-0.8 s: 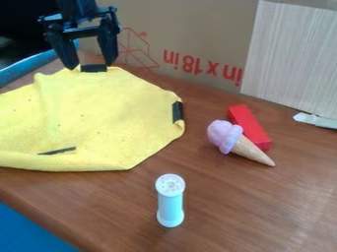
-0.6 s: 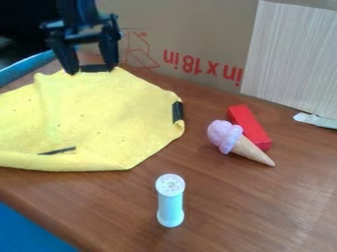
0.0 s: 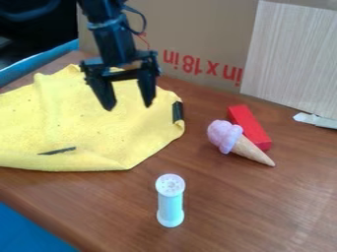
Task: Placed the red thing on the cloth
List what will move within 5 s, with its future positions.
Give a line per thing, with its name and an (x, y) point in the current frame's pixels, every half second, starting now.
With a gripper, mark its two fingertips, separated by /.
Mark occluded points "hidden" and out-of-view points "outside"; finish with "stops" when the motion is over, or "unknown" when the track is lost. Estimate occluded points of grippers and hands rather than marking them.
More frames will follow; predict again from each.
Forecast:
red rectangular block: (250, 127) (250, 127) (250, 127) (250, 127) (250, 127) (226, 104) (203, 81) (180, 58) (136, 55) (124, 74) (111, 93)
pink toy ice cream cone: (237, 142) (237, 142) (237, 142) (237, 142) (237, 142) (232, 147) (227, 152) (223, 157) stops
black robot gripper: (110, 110)/(148, 107) (164, 115)/(203, 102) (200, 118)/(238, 106) (227, 123)/(265, 112) (229, 131)/(269, 123) (209, 110)/(244, 100) (189, 89)/(219, 78) (169, 68)/(194, 56) (128, 66)/(150, 53) (118, 85)/(134, 68) (108, 105)/(118, 84)

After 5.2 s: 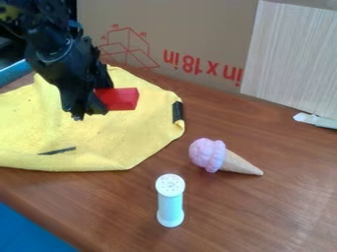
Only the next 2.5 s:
red rectangular block: (106, 100) (80, 114) (70, 126) (70, 132) stops
black robot gripper: (104, 113)/(112, 90) (83, 126)/(88, 104) (71, 136)/(75, 111) (70, 139)/(75, 107) (59, 107)/(80, 78) (49, 76)/(83, 51)

